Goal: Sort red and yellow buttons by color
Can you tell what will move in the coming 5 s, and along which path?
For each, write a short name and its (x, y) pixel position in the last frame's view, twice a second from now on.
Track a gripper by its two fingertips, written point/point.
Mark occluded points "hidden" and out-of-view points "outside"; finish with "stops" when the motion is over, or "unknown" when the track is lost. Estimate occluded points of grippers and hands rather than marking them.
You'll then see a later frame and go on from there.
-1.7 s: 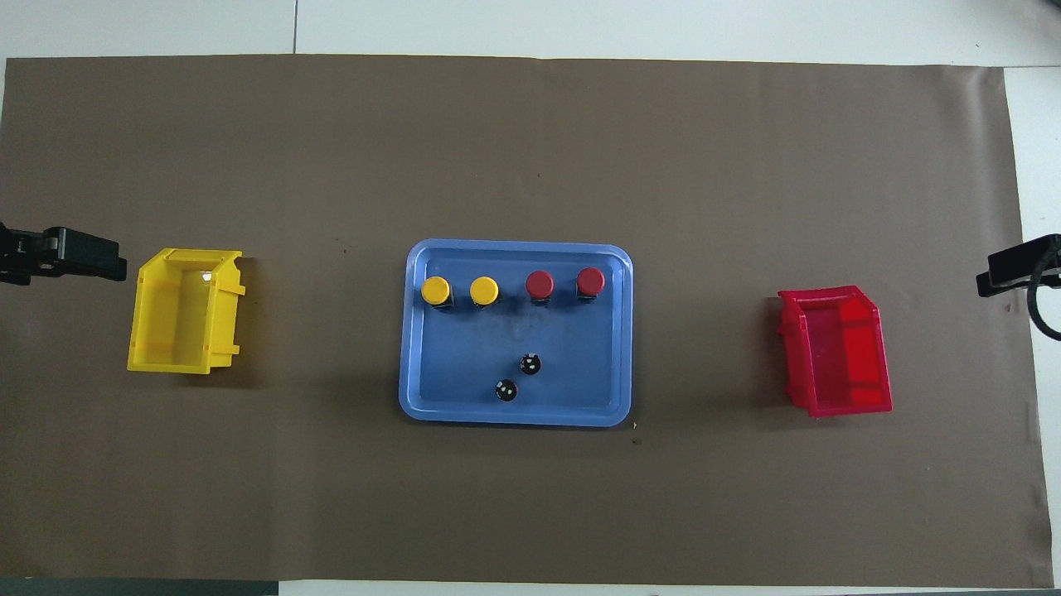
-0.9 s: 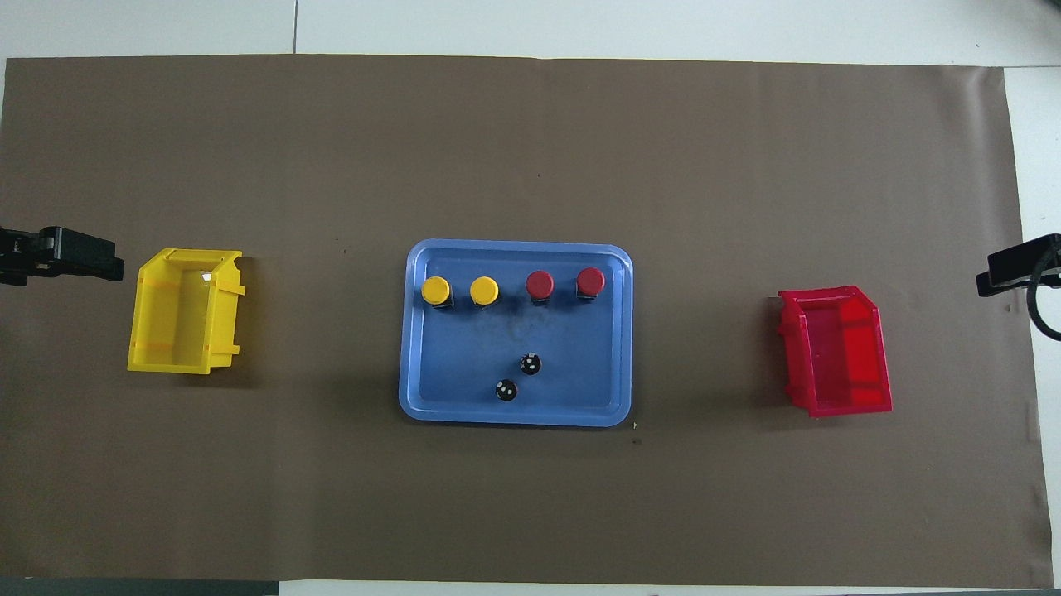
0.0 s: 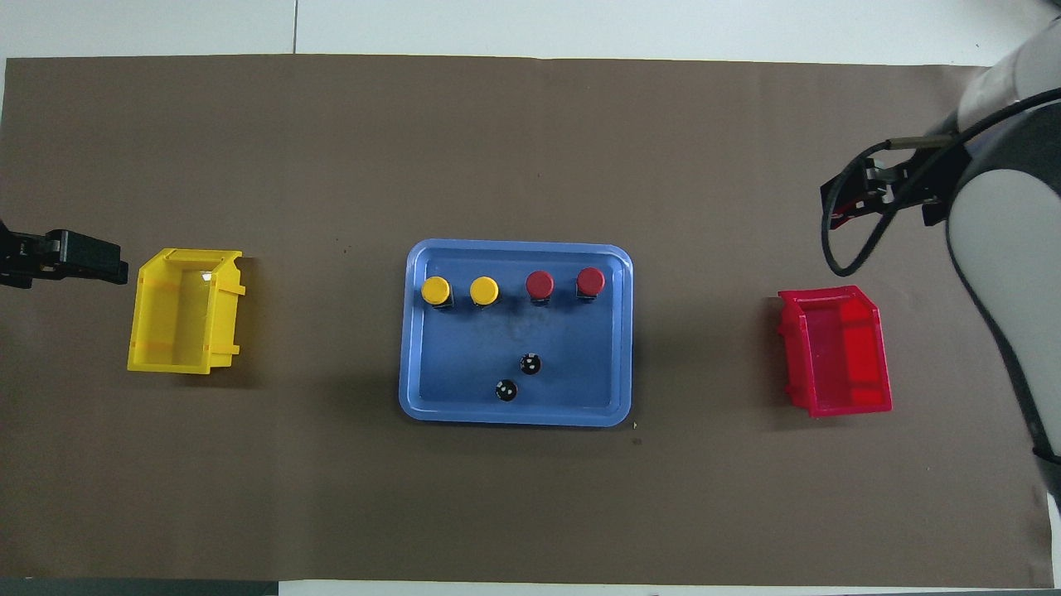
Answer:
red button: (590, 283) hidden hidden (590, 283) (590, 283) (590, 283) (600, 273) (744, 265) hidden hidden hidden
robot's left gripper: (117, 271)/(26, 276) (119, 272)/(28, 276) (117, 272)/(26, 277) (132, 273)/(41, 276) (134, 273)/(44, 279) (217, 271)/(133, 281) (319, 257)/(246, 273) (412, 258)/(349, 278) (442, 267)/(382, 286) (449, 278)/(392, 295) (457, 285)/(403, 301)
robot's right gripper: (925, 215)/(833, 219) (696, 215)/(617, 212) (629, 262)/(565, 258) (620, 263)/(570, 259) (613, 275)/(568, 272) (608, 279)/(575, 277) (611, 271)/(584, 271) (781, 252)/(749, 254) (864, 312)/(835, 317) (858, 331)/(830, 337) (863, 353)/(837, 356)

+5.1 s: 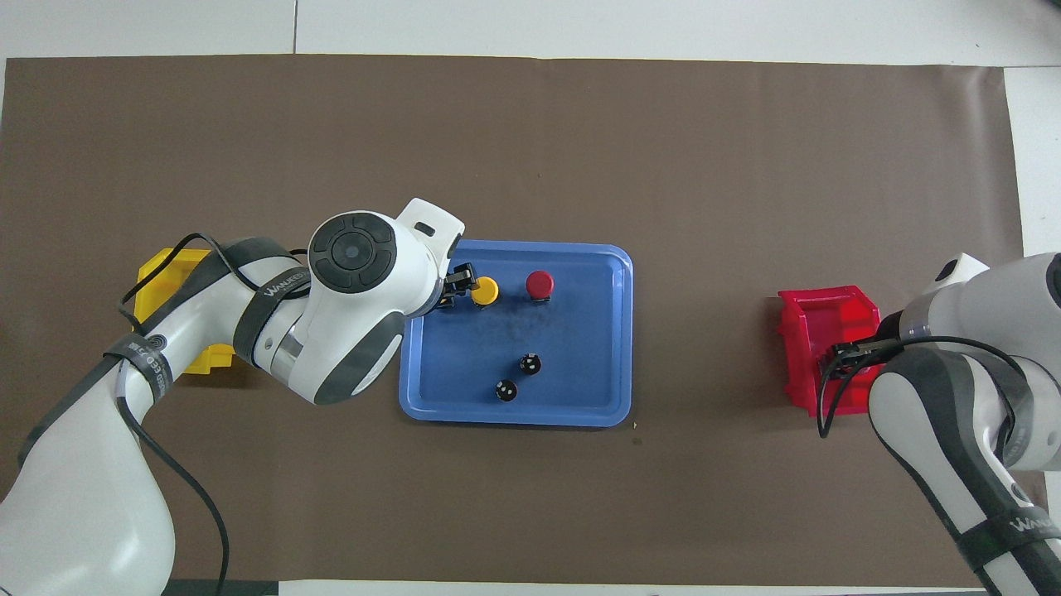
yellow button: hidden hidden hidden (310, 278) (164, 283) (162, 297) (168, 313) (174, 328) stops
robot's left gripper: (456, 285)/(404, 301) (452, 280)/(408, 293) (436, 281)/(411, 289) (320, 264)/(287, 272) (139, 272)/(104, 274) (167, 287)/(135, 289) (177, 310)/(148, 312) (182, 321)/(153, 322) (182, 325)/(154, 327) (182, 326)/(153, 328) (185, 326)/(144, 328)
robot's right gripper: (863, 355)/(836, 359) (858, 368)/(832, 372) (859, 372)/(832, 375) (865, 371)/(828, 377) (880, 350)/(841, 357) (772, 282)/(723, 289) (586, 254)/(537, 257) (562, 256)/(519, 259) (556, 264)/(518, 267) (560, 270)/(519, 273) (560, 272)/(522, 276)

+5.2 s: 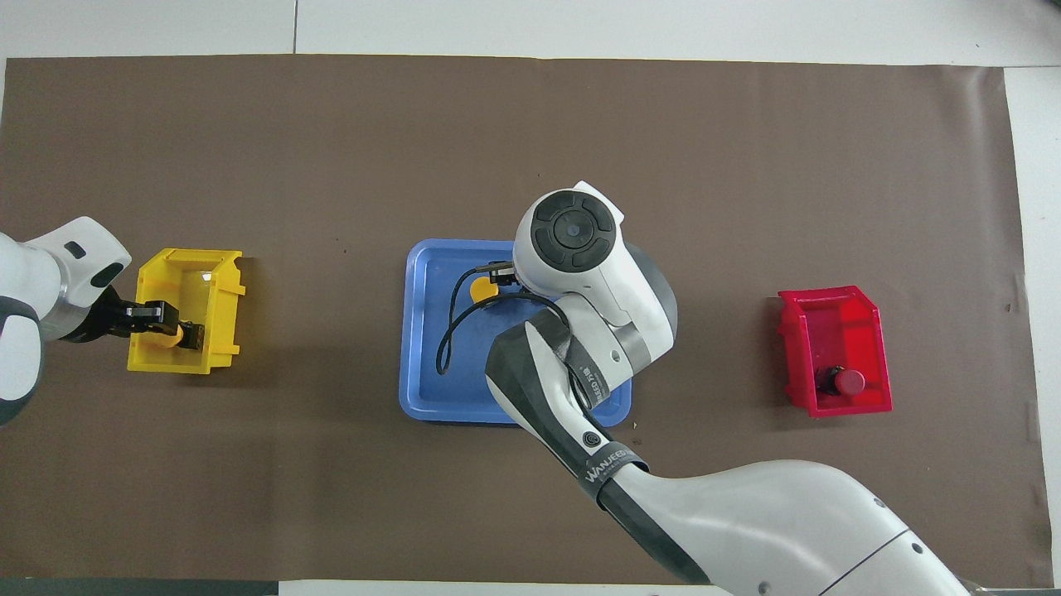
red button: hidden hidden (593, 264) (791, 258) (869, 279) (852, 307) (845, 320) (841, 332) stops
yellow button: (484, 291) (484, 291) (484, 291) (484, 291) hidden hidden hidden hidden hidden (402, 265) (214, 257)
robot's left gripper: (170, 325)/(126, 327) (253, 303)/(180, 309) (381, 273)/(312, 289) (472, 268)/(410, 289) (508, 287)/(449, 306) (508, 283)/(455, 300) (504, 283)/(461, 297) (499, 279)/(468, 290) (495, 279)/(469, 288) (420, 255)/(393, 264) (228, 244)/(192, 248)
robot's right gripper: (557, 273)/(525, 276) (555, 273)/(528, 275) (613, 251)/(584, 252) (830, 236)/(799, 240) (883, 266)/(855, 272) (865, 296)/(839, 301) (859, 307)/(833, 312) (851, 315)/(825, 320) (846, 322)/(820, 326) stops

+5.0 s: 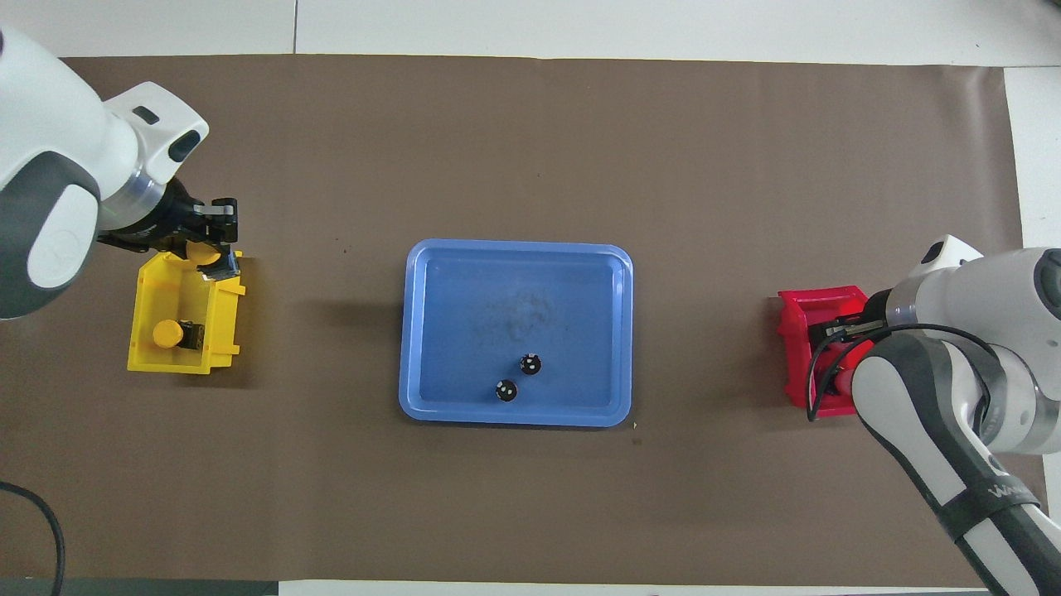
yellow button: (209, 257) (135, 263) (160, 279) (174, 288) (179, 288) stops
robot's left gripper: (222, 244)/(187, 249) (141, 254)/(105, 255) (169, 268)/(136, 268) (181, 281)/(150, 279) (195, 288)/(167, 285) (199, 284)/(171, 281) (195, 282)/(166, 279) (195, 280)/(166, 278) (199, 281)/(164, 278) (184, 275)/(142, 271) (126, 267)/(49, 263)
robot's right gripper: (853, 325)/(815, 332) (877, 306)/(831, 315) (982, 271)/(899, 283) (1051, 241)/(957, 252) stops

